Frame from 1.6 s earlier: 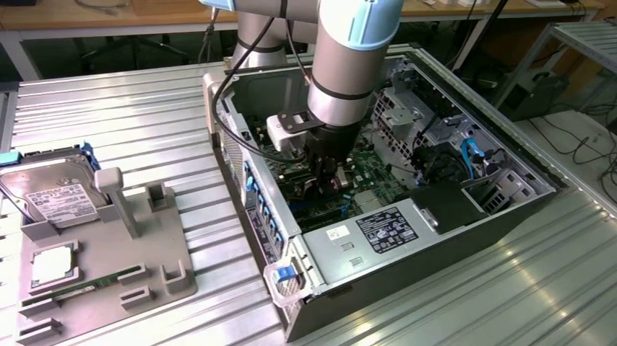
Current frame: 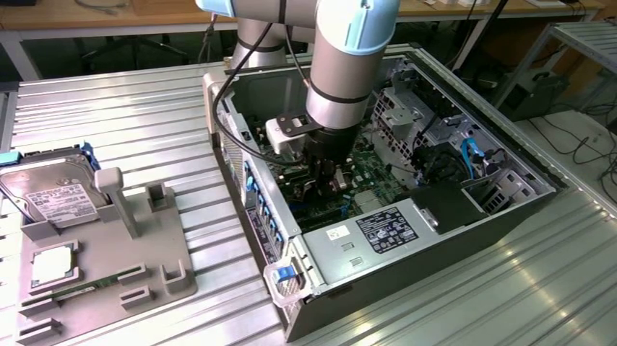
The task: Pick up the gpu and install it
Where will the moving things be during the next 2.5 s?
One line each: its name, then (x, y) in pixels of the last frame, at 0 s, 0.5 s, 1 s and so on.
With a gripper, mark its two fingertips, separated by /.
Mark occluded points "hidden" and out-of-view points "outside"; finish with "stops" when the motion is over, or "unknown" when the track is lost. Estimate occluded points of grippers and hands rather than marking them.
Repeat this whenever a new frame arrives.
gripper: (313, 191)/(318, 199) (313, 189)/(318, 201) (314, 185)/(320, 196) (316, 176)/(323, 188) (319, 168)/(325, 179) (320, 169)/(325, 177)

